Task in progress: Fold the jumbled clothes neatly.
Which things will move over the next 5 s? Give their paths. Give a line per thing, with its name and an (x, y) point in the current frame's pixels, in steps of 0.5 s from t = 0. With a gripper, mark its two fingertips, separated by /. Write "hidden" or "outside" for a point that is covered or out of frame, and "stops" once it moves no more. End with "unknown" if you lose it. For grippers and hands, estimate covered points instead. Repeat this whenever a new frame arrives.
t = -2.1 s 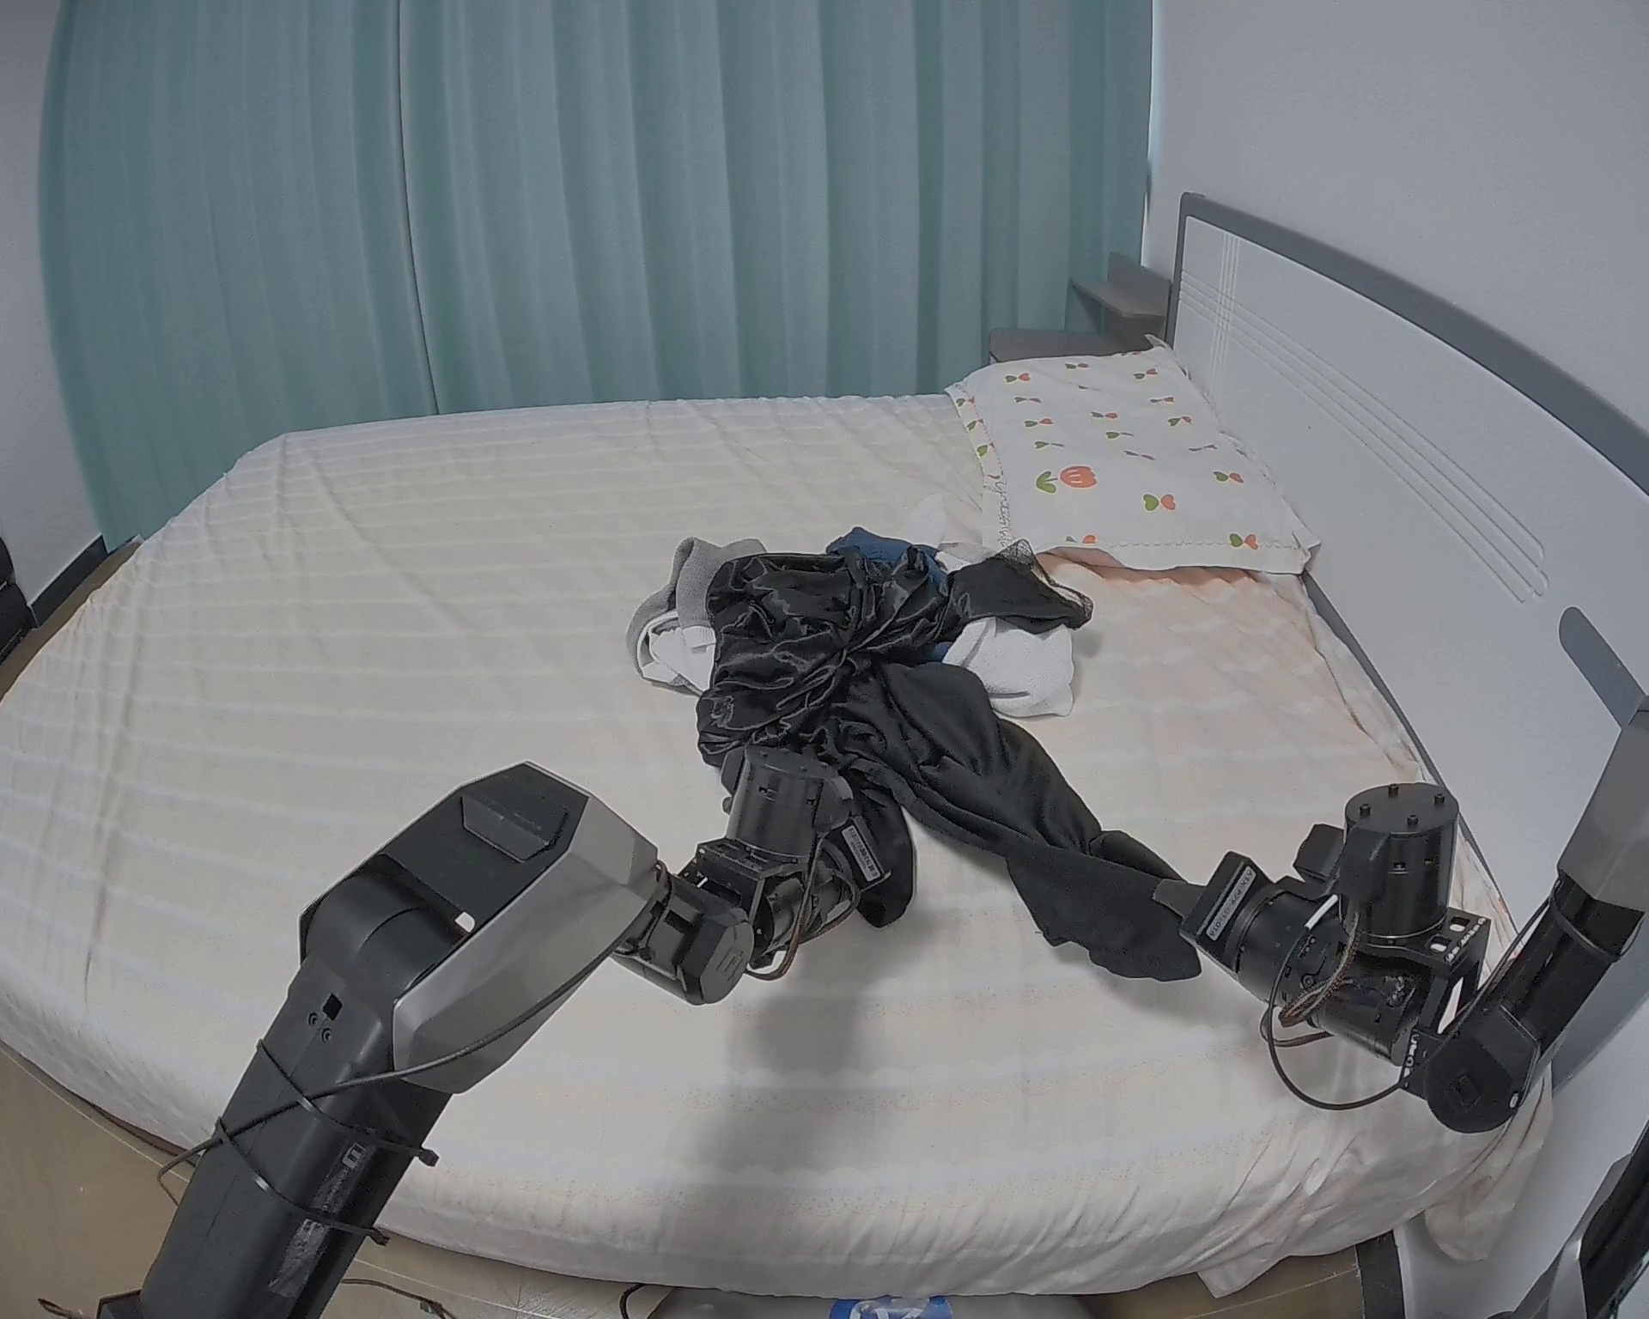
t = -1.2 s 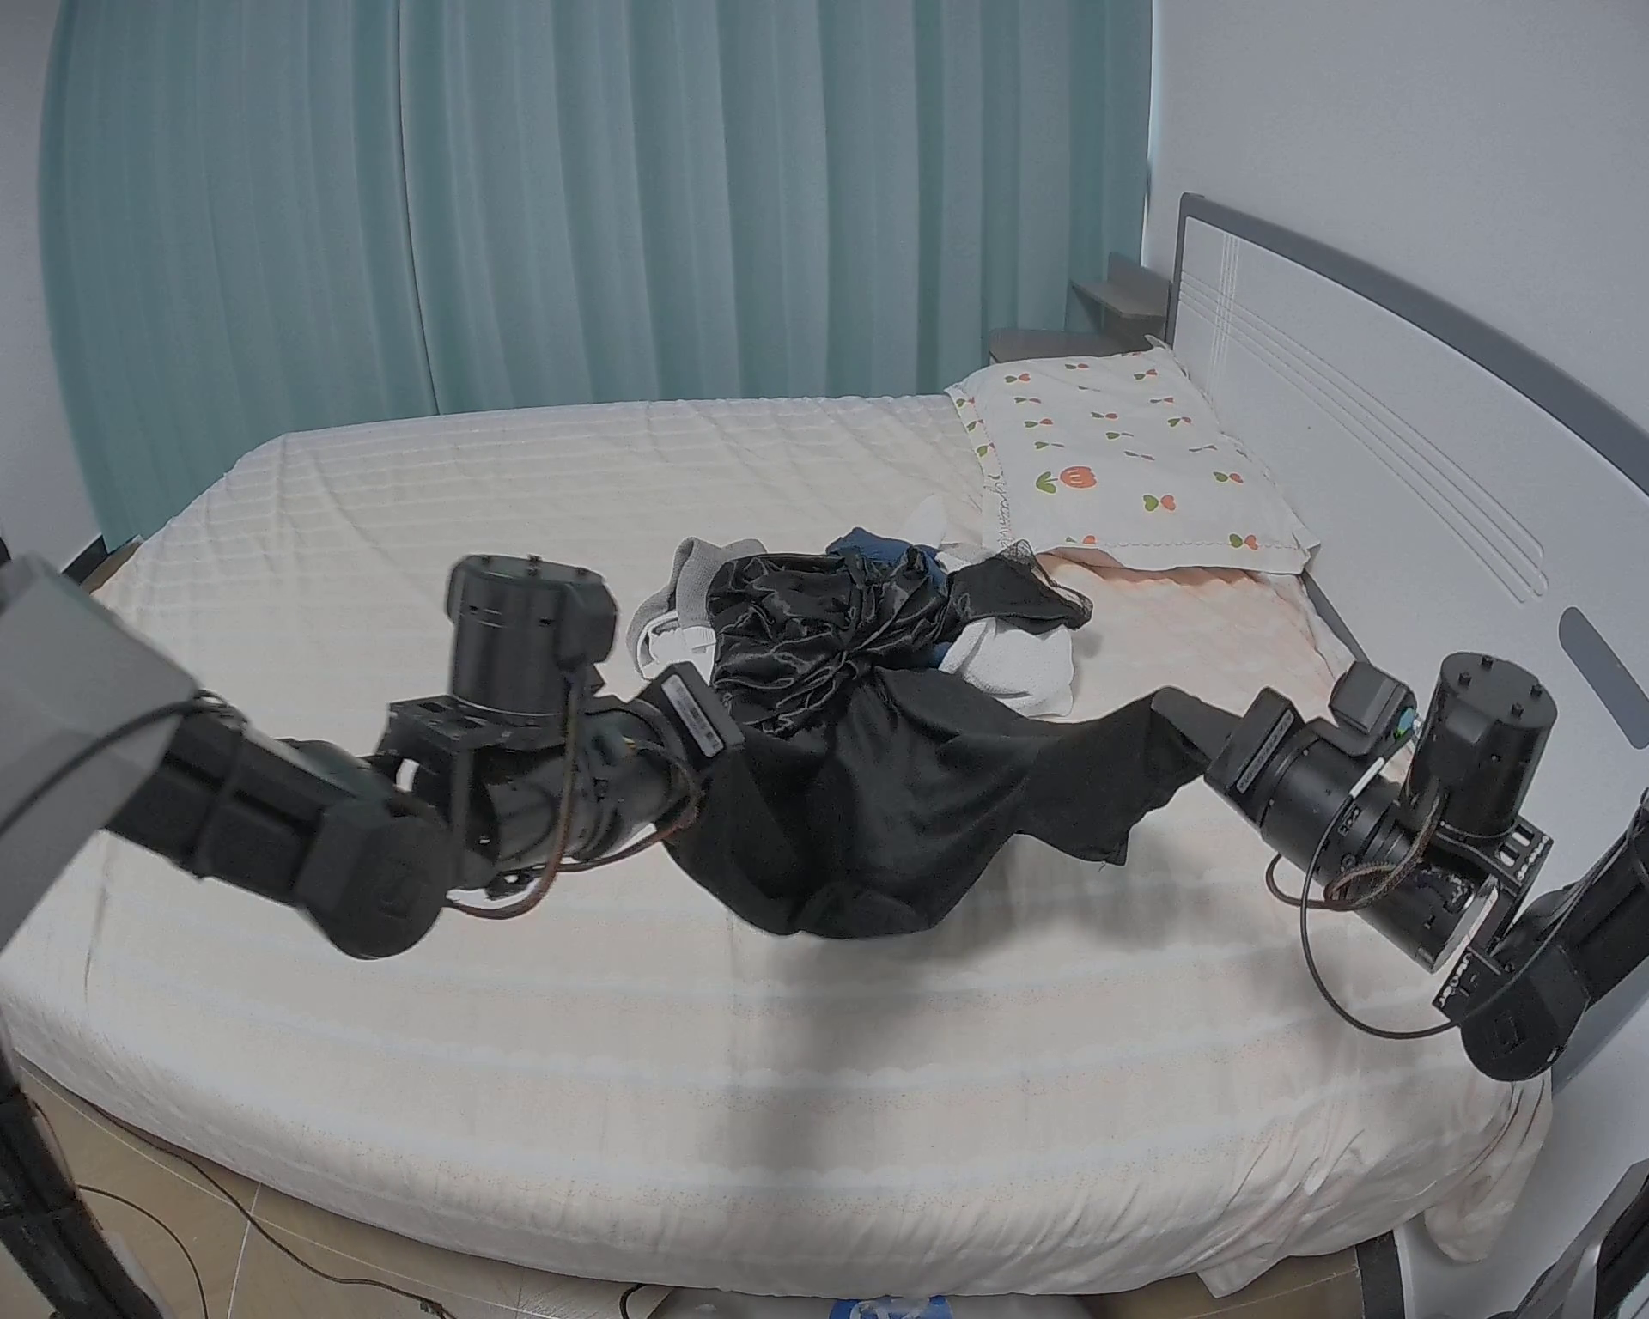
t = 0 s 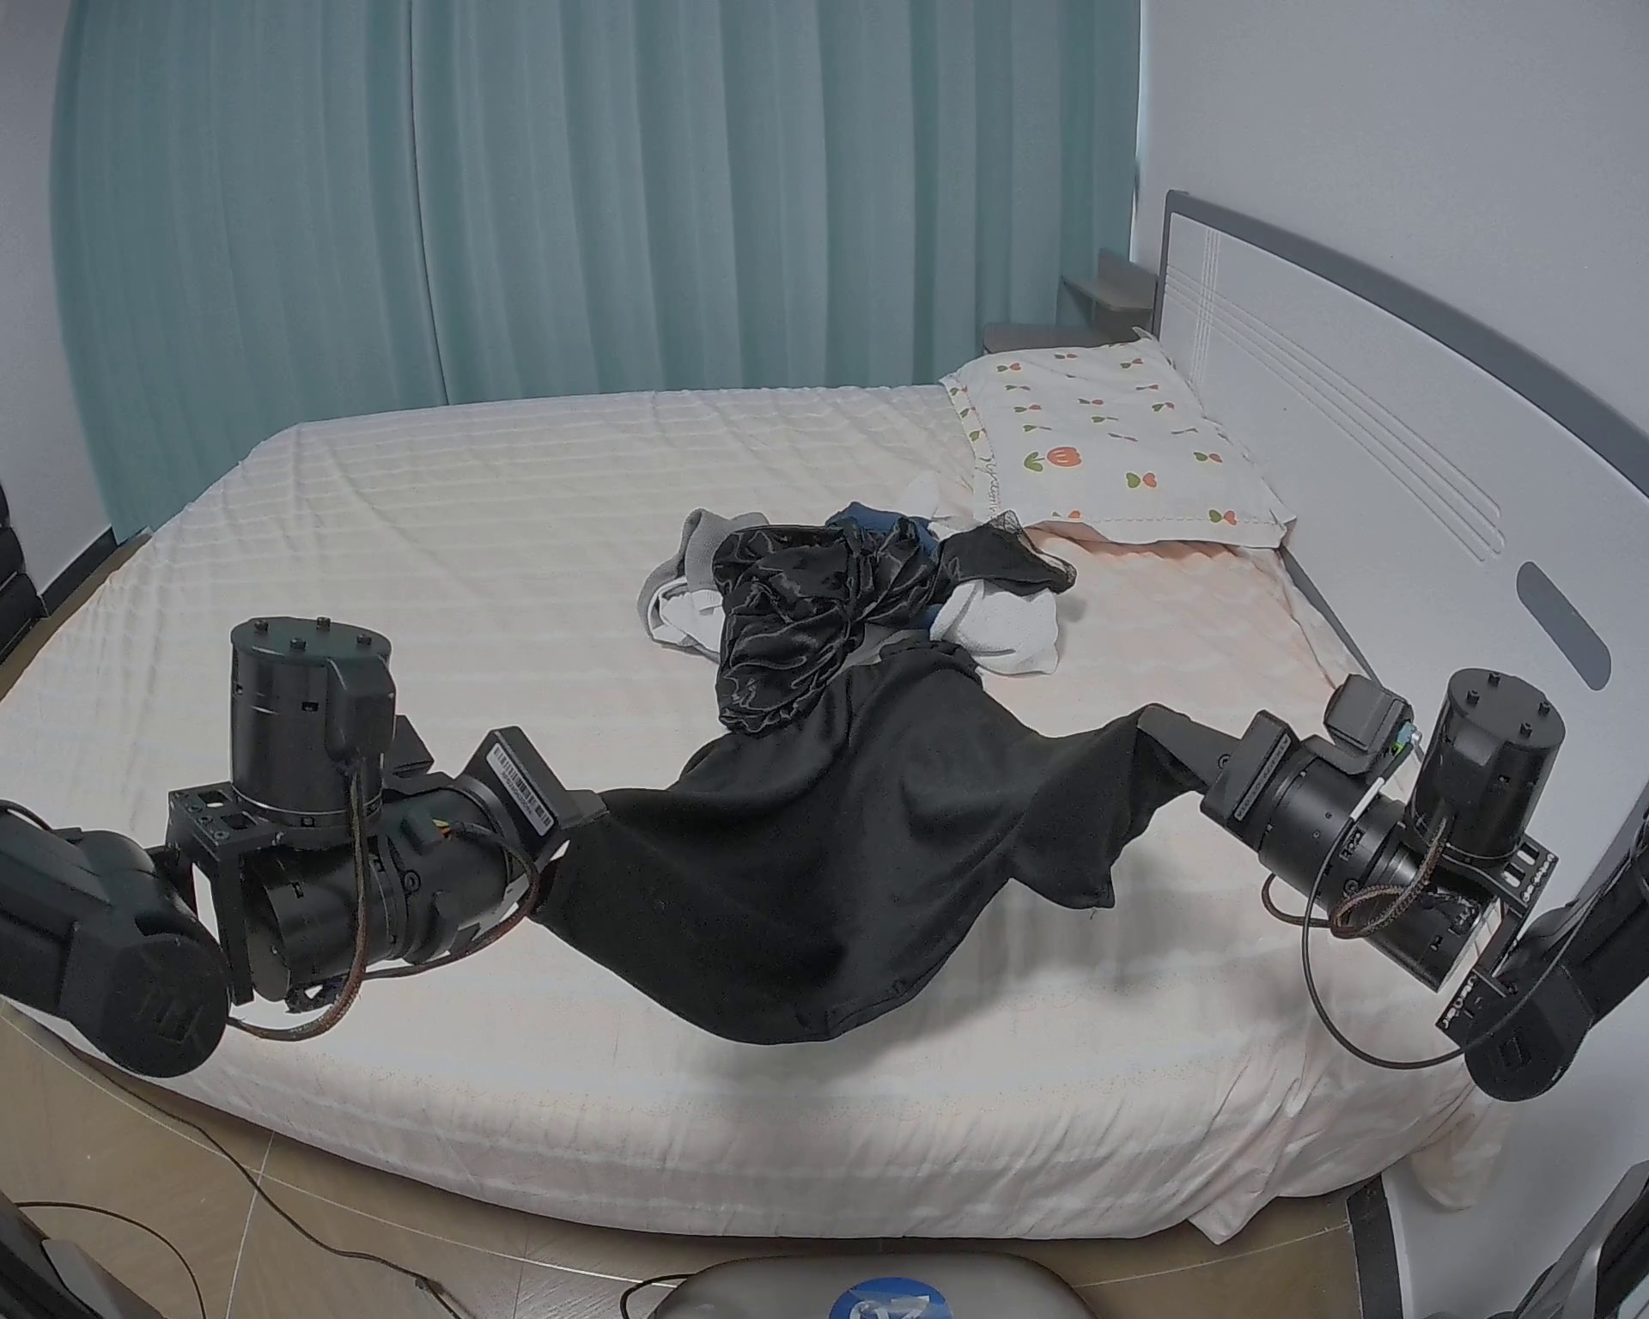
black T-shirt: (850, 840) (837, 842) (825, 847) (817, 844) (820, 853) (823, 868) (830, 884) (822, 914) (855, 874) (938, 744) (958, 699)
robot's left gripper: (584, 806)/(589, 800) (546, 780)/(551, 774) (533, 768)/(537, 761) (489, 754)/(493, 746) (457, 759)/(461, 752) (430, 759)/(434, 752) (420, 771)/(423, 764) (467, 856)/(471, 849) (468, 799)/(473, 792) (411, 514)/(414, 504) (472, 508)/(475, 500)
robot's right gripper: (1155, 703)/(1159, 707) (1144, 672)/(1147, 676) (1095, 675)/(1100, 678) (1085, 620)/(1089, 623) (1074, 614)/(1078, 617) (1069, 606)/(1073, 609) (1074, 624)/(1079, 627) (1128, 727)/(1132, 730) (1243, 614)/(1246, 618) (1401, 73)/(1403, 82) (1268, 148)/(1272, 154)

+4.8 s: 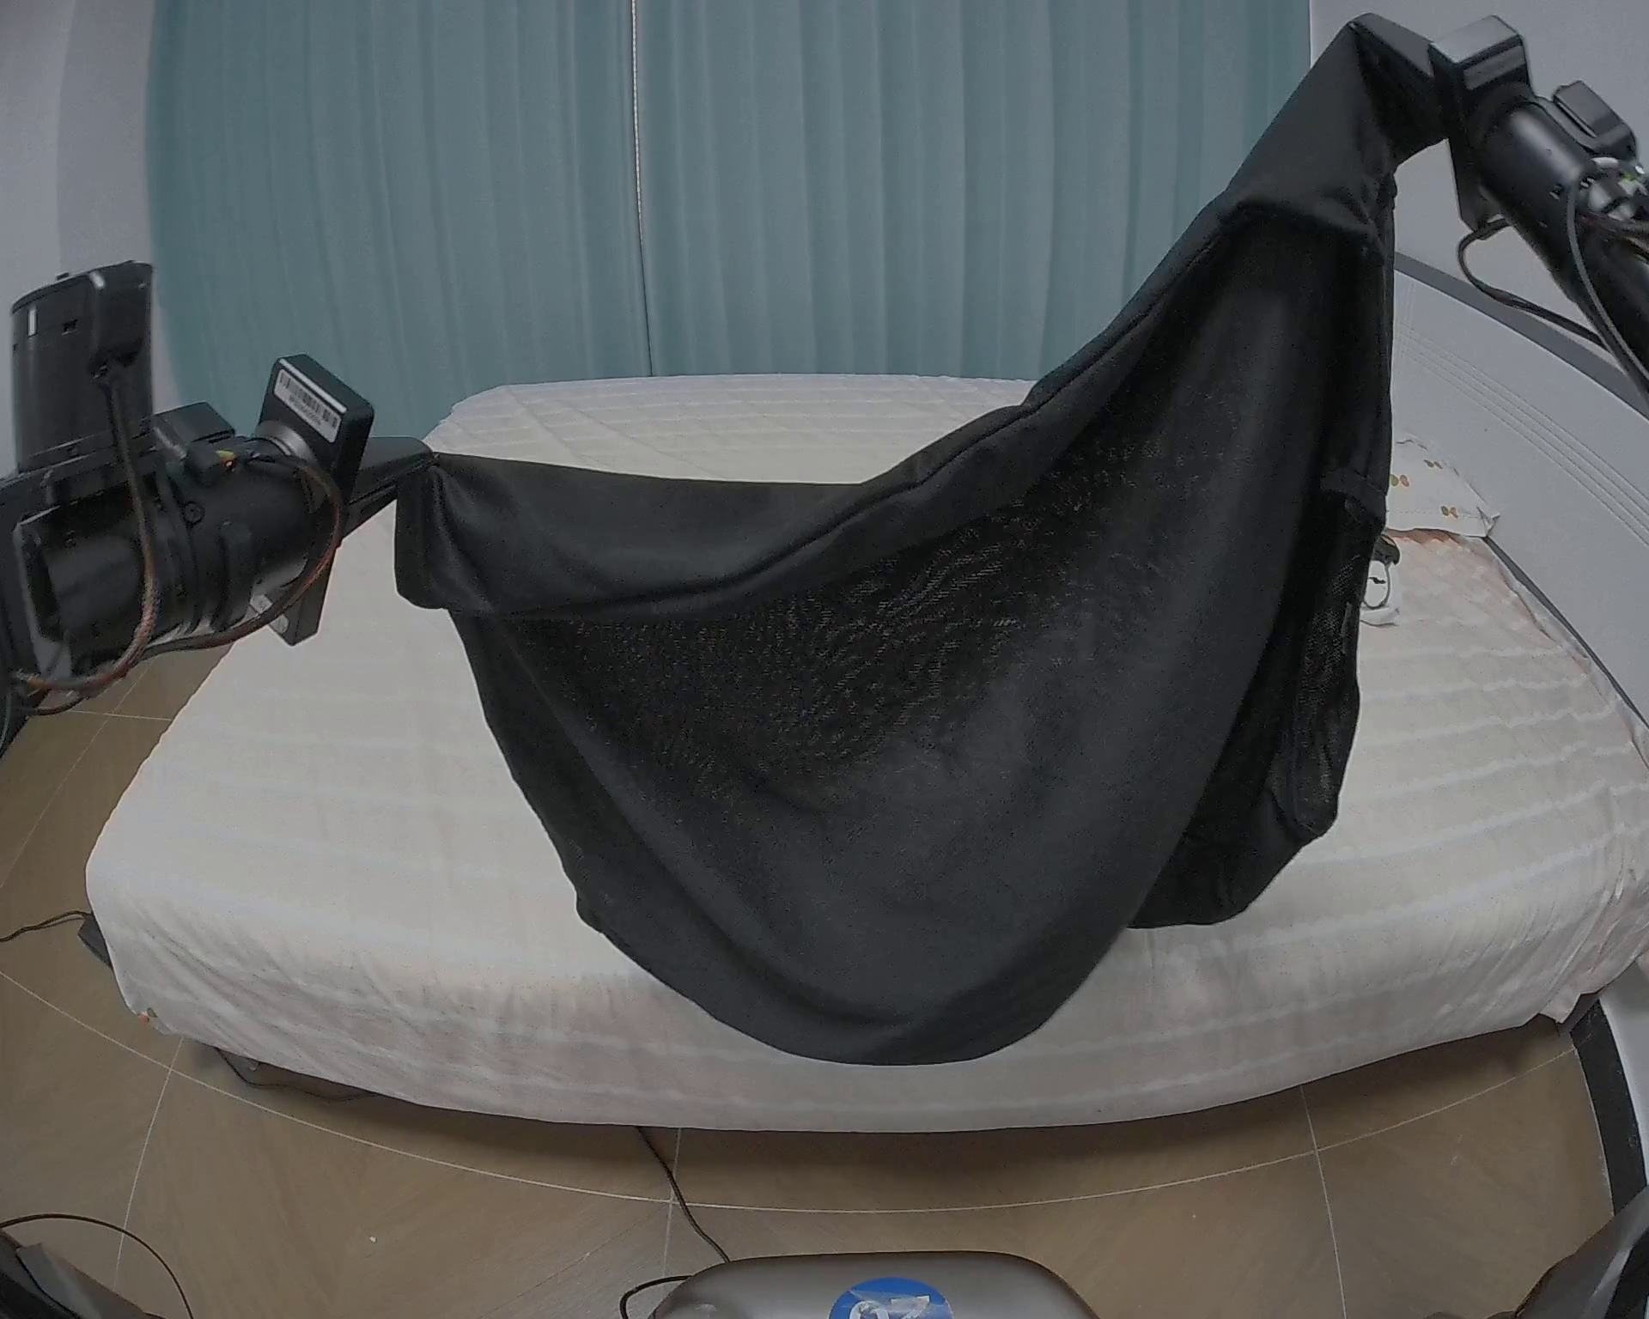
black T-shirt: (979, 657) (933, 747) (948, 837) (929, 886) (917, 918) (917, 921) (917, 919) (925, 930) stops
robot's left gripper: (431, 466)/(434, 457) (516, 538)/(519, 531) (579, 610)/(582, 604) (581, 641)/(624, 549) (561, 707)/(614, 619) (578, 711)/(627, 621) (570, 700)/(593, 595) (521, 741)/(554, 639) (504, 793)/(541, 691) (525, 880)/(576, 773) (526, 974)/(595, 877)
robot's right gripper: (1346, 30)/(1349, 38) (1244, 237)/(1248, 242) (1203, 399)/(1207, 404) (1145, 487)/(1214, 549) (1161, 666)/(1240, 702) (1167, 760)/(1248, 782) (1169, 812)/(1256, 819) (1171, 843)/(1259, 843) (1157, 893)/(1241, 879) (1231, 899)/(1235, 898) (1323, 871)/(1332, 872)

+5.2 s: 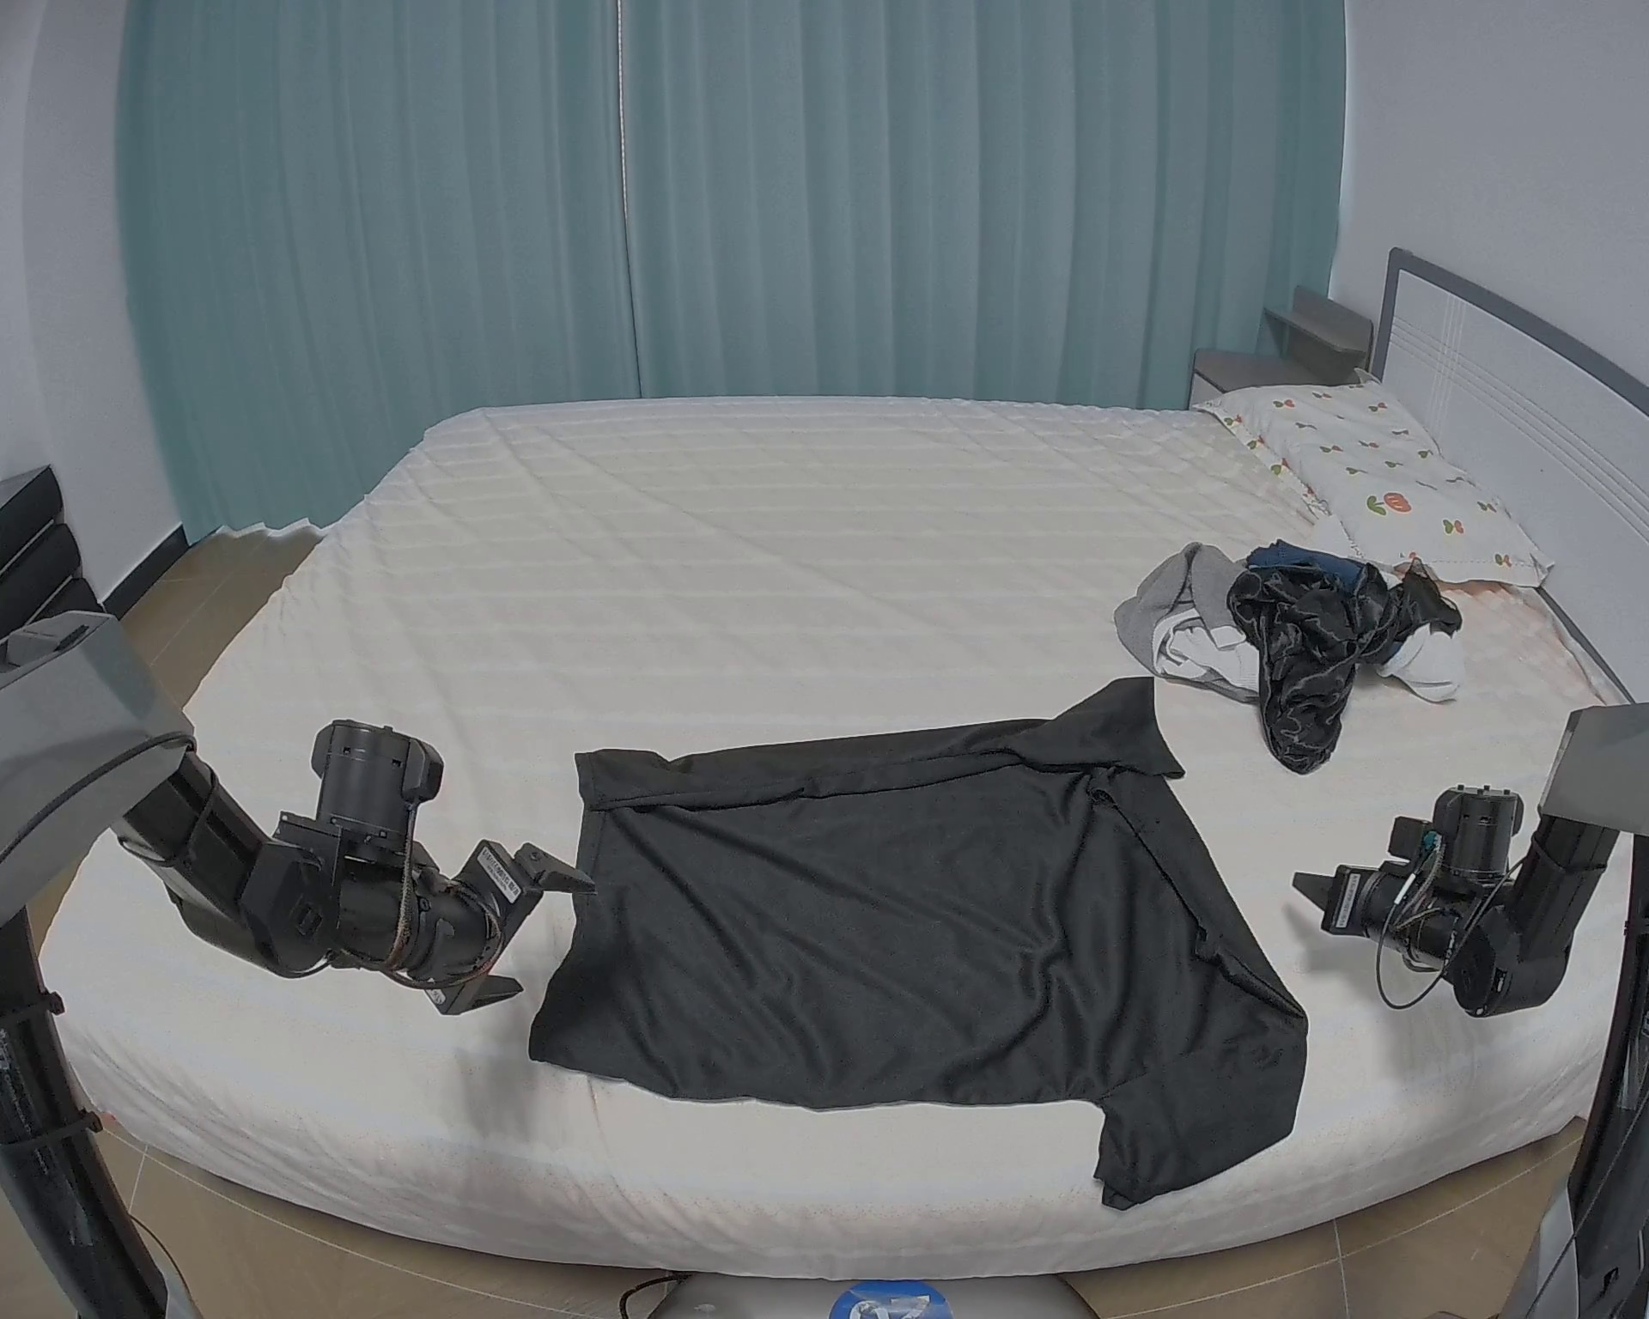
black T-shirt: (925, 930) (925, 930) (925, 930) (935, 929) (943, 927) (944, 927) (944, 927) (939, 943) (932, 969) (923, 993) (916, 1011)
robot's left gripper: (525, 985)/(595, 889) (531, 994)/(597, 893) (530, 993)/(594, 894) (513, 1016)/(586, 927) (516, 1046)/(598, 968) (565, 1022)/(578, 1012) (551, 1036)/(557, 1032) (526, 1055)/(532, 1052) (466, 1063)/(473, 1060) (452, 1133)/(459, 1132) (465, 1149)/(500, 1144)
robot's right gripper: (1280, 870)/(1338, 876) (1170, 903)/(1260, 896) (1216, 911)/(1221, 910) (1318, 881)/(1323, 881) (1302, 870)/(1367, 896) (1286, 970)/(1352, 995) (1284, 1007)/(1289, 1009) (1332, 1018)/(1336, 1019) (1358, 1043)/(1362, 1043) (1352, 1085)/(1356, 1084) (1321, 1074)/(1358, 1069)

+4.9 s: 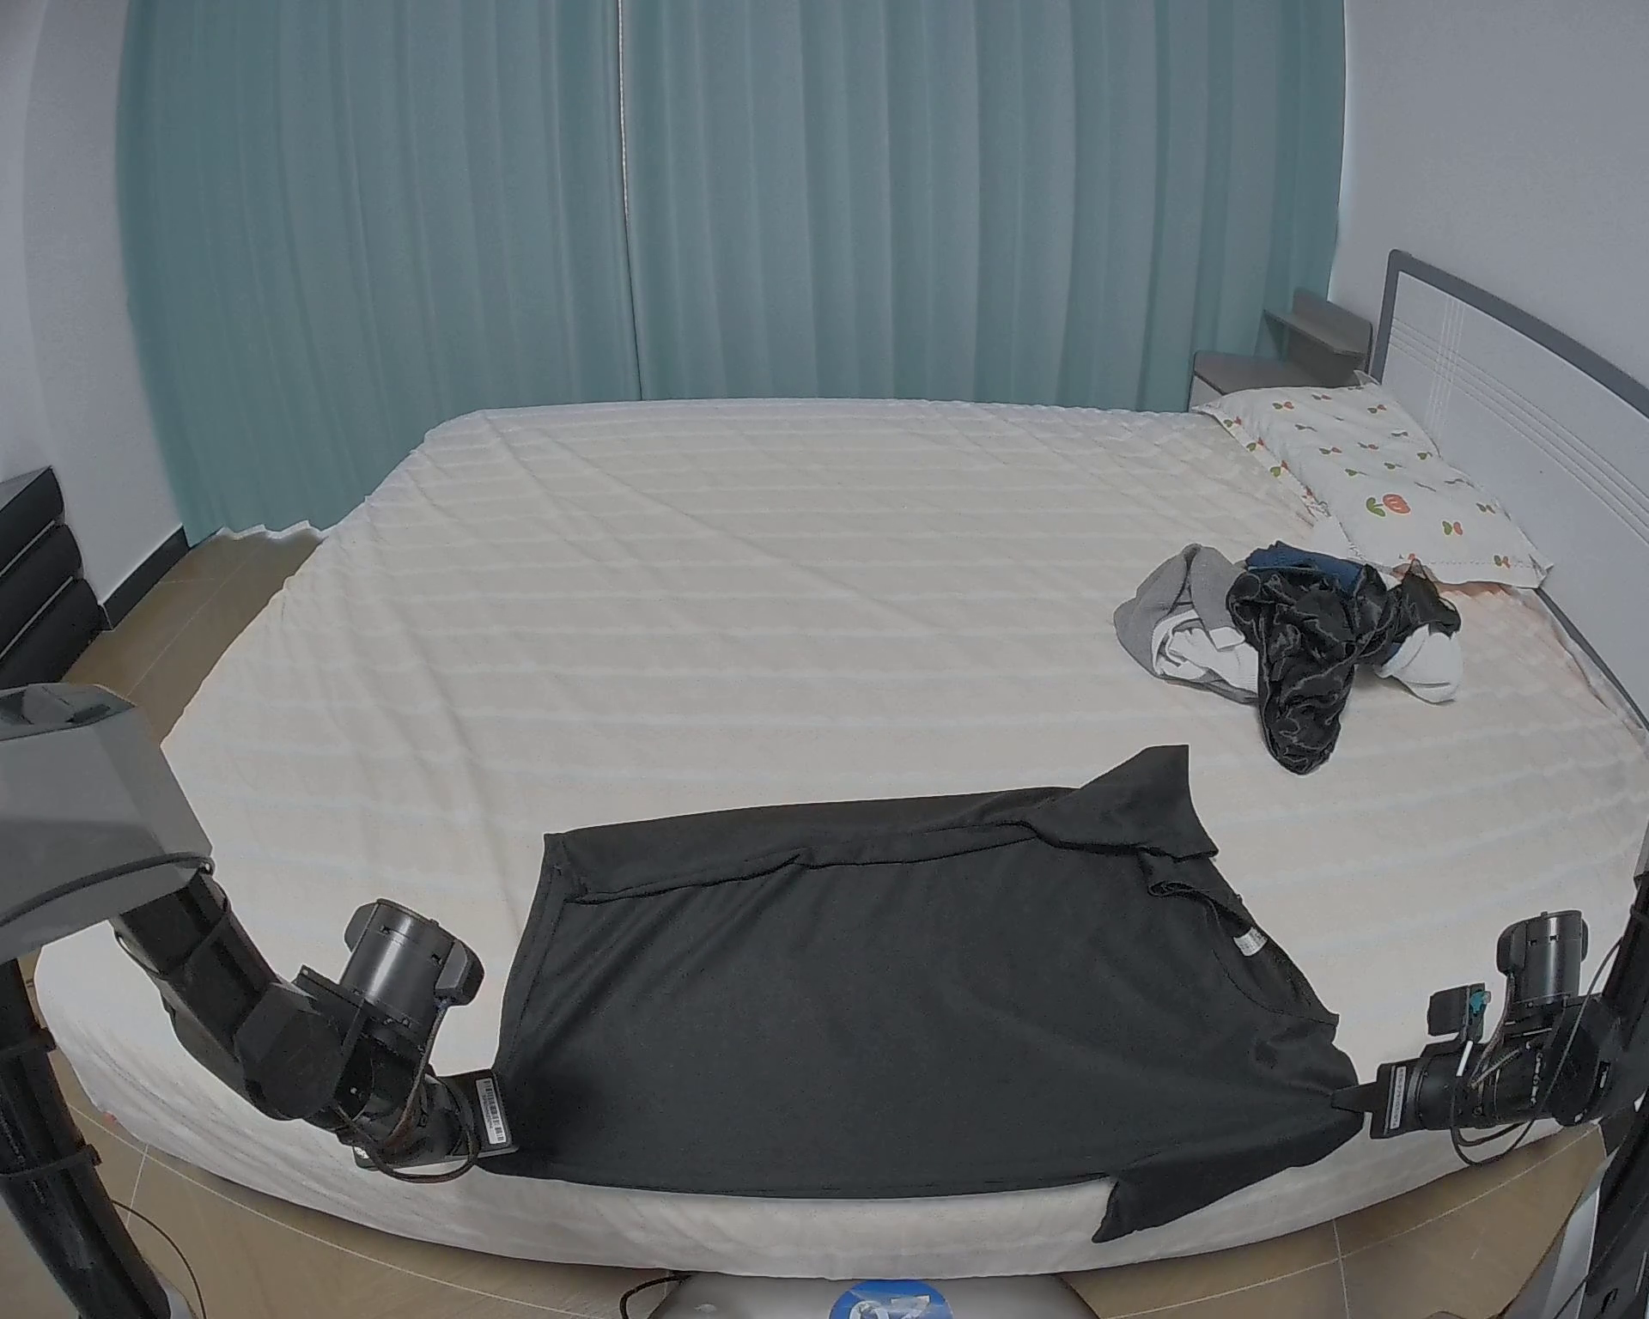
black T-shirt: (917, 1007) (912, 1025) (911, 1047) (910, 1069) (910, 1069) (910, 1069) (894, 1054) (887, 1049) stops
robot's left gripper: (474, 1143)/(485, 1141) (438, 1113)/(550, 1072) (454, 1062)/(554, 999) (472, 1003)/(565, 931) (533, 932)/(618, 861) (583, 905)/(611, 882) (549, 804)/(552, 799) (526, 778)/(529, 773) (528, 790)/(530, 785) stops
robot's right gripper: (1337, 1086)/(1349, 1084) (1284, 991)/(1357, 1005) (1235, 912)/(1311, 938) (1222, 913)/(1297, 943) (1220, 906)/(1293, 943) (1215, 896)/(1288, 936) (1179, 818)/(1253, 868) (1110, 814)/(1189, 861) (1156, 820)/(1161, 823) (1168, 718)/(1173, 721) (1104, 654)/(1169, 717)

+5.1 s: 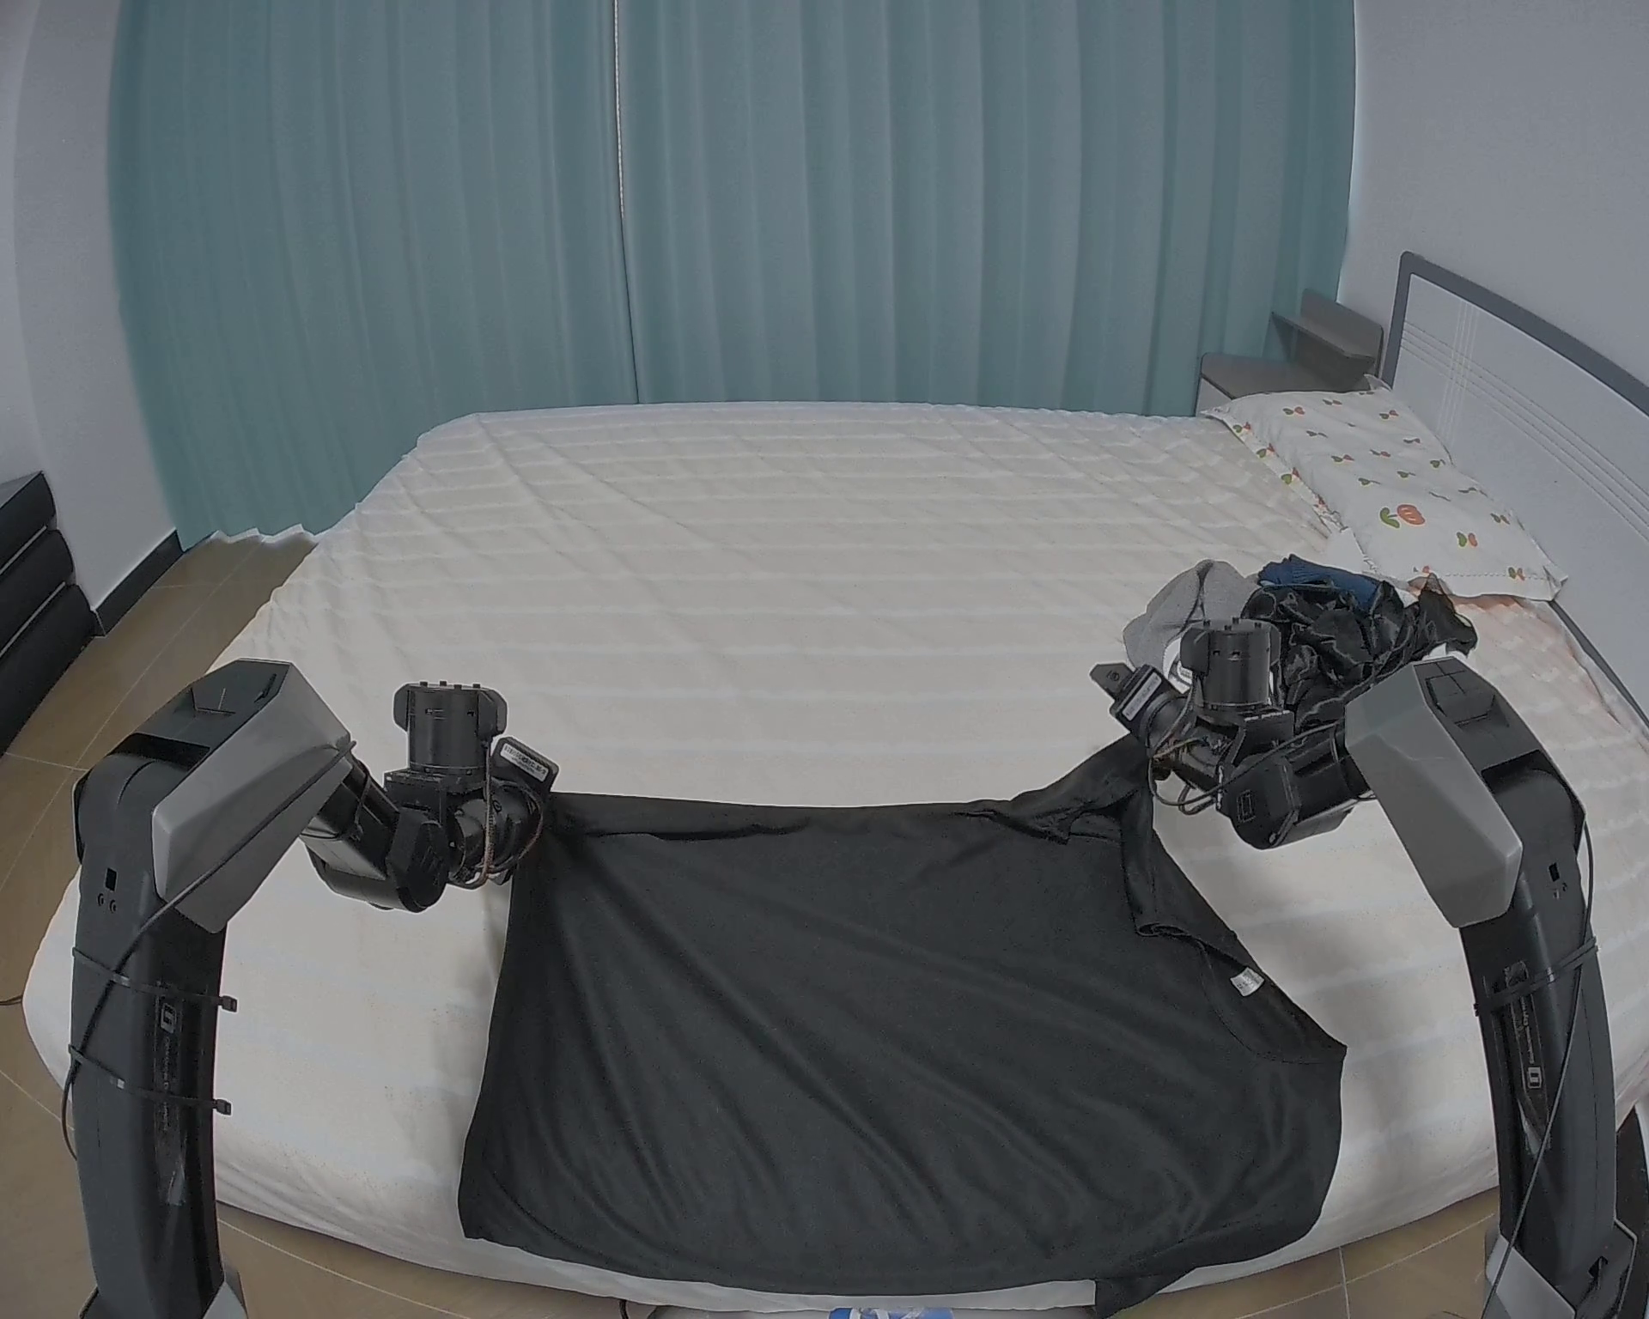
robot's right gripper: (1096, 680)/(1162, 742) (1028, 736)/(1104, 794) (1069, 713)/(1146, 774) (1029, 764)/(1114, 822) (986, 779)/(1069, 832) (998, 638)/(1071, 688) (1036, 678)/(1113, 719) (1076, 752)/(1162, 771) (1136, 775)/(1141, 776) (1203, 729)/(1208, 731) (1167, 724)/(1241, 753)

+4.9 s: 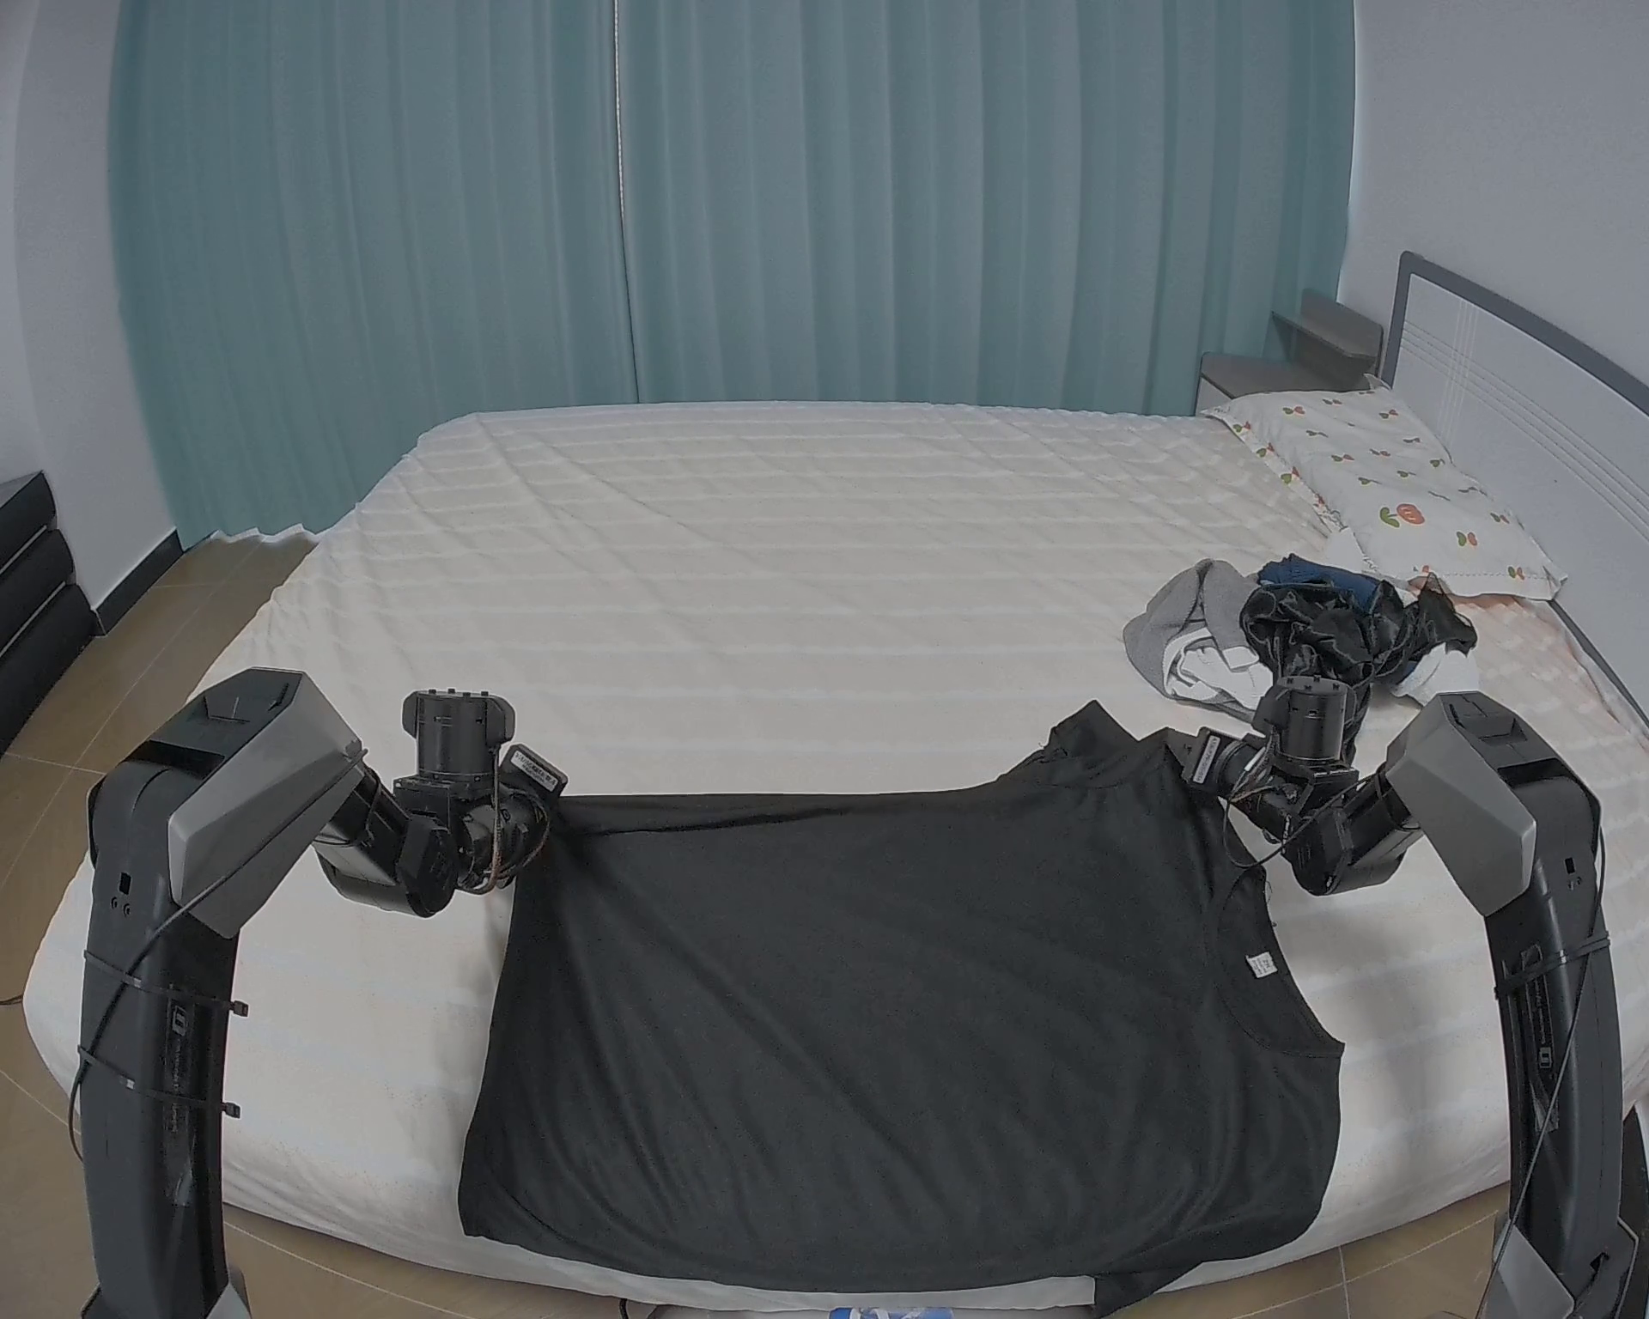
black T-shirt: (904, 1023) (904, 1023) (904, 1023) (907, 1018) (907, 1016) (907, 1005) (907, 988) (905, 963) (904, 937) stops
robot's left gripper: (546, 803)/(549, 798) (547, 805)/(550, 801) (547, 808)/(550, 803) (547, 805)/(550, 801) (538, 813)/(563, 775) (518, 847)/(570, 766) (496, 862)/(550, 776) (492, 942)/(550, 858) (483, 999)/(545, 916) (477, 1020)/(539, 938) (474, 1035)/(538, 954)
robot's right gripper: (1171, 724)/(1236, 748) (1175, 747)/(1244, 784) (1167, 766)/(1203, 785) (1216, 732)/(1219, 734) (1213, 732)/(1224, 739) (1199, 747)/(1261, 791) (1248, 802)/(1311, 855) (1281, 833)/(1344, 889) (1281, 884)/(1344, 936) (1269, 973)/(1337, 1009) (1249, 993)/(1317, 1025)

